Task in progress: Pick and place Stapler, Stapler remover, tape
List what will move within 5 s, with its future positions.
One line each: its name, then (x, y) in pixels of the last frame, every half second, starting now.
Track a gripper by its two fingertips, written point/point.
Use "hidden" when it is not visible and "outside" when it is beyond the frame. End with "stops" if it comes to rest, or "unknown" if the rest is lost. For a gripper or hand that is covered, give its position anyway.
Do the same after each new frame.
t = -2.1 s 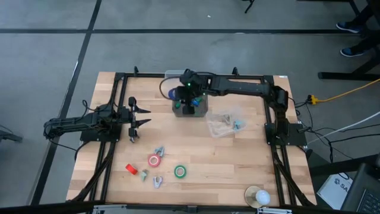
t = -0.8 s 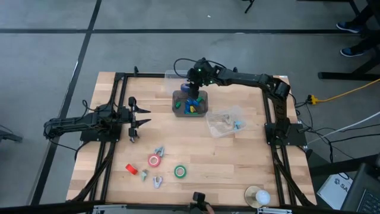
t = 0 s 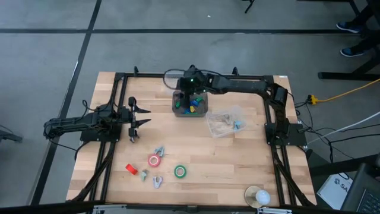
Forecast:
green tape roll: (180, 172) (180, 172) (180, 172) (180, 172) (180, 172) (180, 172) (180, 172) (180, 172) (181, 170) (181, 168) (180, 158)
robot's right gripper: (174, 95)/(175, 89) (170, 129)/(169, 123) (180, 152)/(178, 146) (190, 163)/(187, 157) (193, 169)/(189, 164) (190, 174)/(185, 170) (184, 177)/(180, 172) (184, 179)/(180, 174) (185, 173)/(182, 171) (185, 172)/(184, 171) (183, 164)/(182, 163)

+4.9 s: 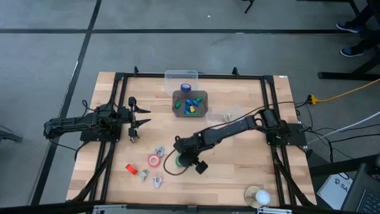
green tape roll: (181, 161) (175, 148) (168, 135) (163, 115) (164, 101) (173, 85) (185, 77) (189, 80) stops
robot's right gripper: (185, 166)/(184, 165) (179, 153)/(178, 152) (170, 140)/(169, 139) (164, 120)/(164, 118) (166, 104)/(165, 102) (171, 90)/(171, 88) (183, 80)/(183, 78) (186, 85)/(187, 83) (186, 85)/(188, 81) (185, 86)/(188, 81) (179, 109)/(179, 103)

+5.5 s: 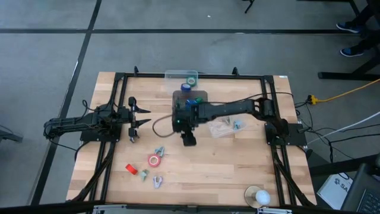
clear plastic container: (226, 122) (226, 122) (230, 121) (235, 121) stops
robot's right gripper: (181, 137)/(180, 130) (187, 152)/(186, 145) (202, 148)/(200, 141) (215, 144)/(213, 137) (221, 141)/(219, 133) (229, 138)/(227, 130) (233, 137)/(231, 128) (235, 136)/(233, 128) (236, 118)/(238, 111) (232, 108)/(236, 104) (260, 97)/(267, 97)

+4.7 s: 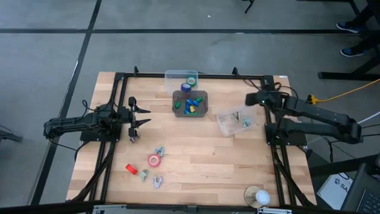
clear plastic container: (237, 121) (237, 121) (225, 126) (211, 134) (196, 141) (193, 142) stops
robot's right gripper: (250, 94)/(257, 93) (258, 101)/(265, 101) (244, 111)/(250, 110) (219, 126)/(223, 123) (208, 132)/(208, 126) (225, 140)/(222, 133) (234, 140)/(231, 133) (237, 136)/(235, 128) (239, 131)/(238, 123) stops

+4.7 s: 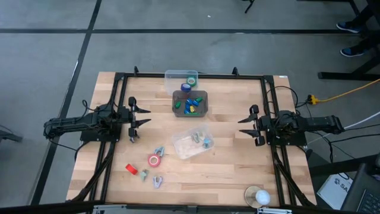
robot's left gripper: (151, 112)/(151, 119) (151, 112)/(151, 119) (151, 112)/(151, 119) (150, 109)/(150, 114) (149, 109)/(149, 115) (157, 114)/(157, 120) (152, 124)/(153, 130) (136, 130)/(137, 136) (135, 131)/(135, 137) (135, 131)/(135, 137) (141, 134)/(141, 140)

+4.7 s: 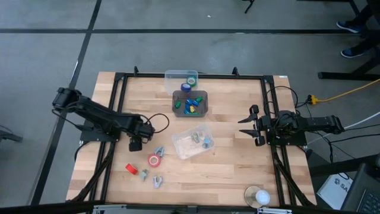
robot's left gripper: (139, 133)/(139, 139) (142, 134)/(142, 140) (162, 134)/(162, 135) (179, 120)/(179, 122) (192, 123)/(192, 125) (193, 134)/(193, 136) (196, 134)/(195, 136) (197, 132)/(197, 137) (201, 131)/(200, 138) (185, 141)/(183, 147) (174, 152)/(173, 158)

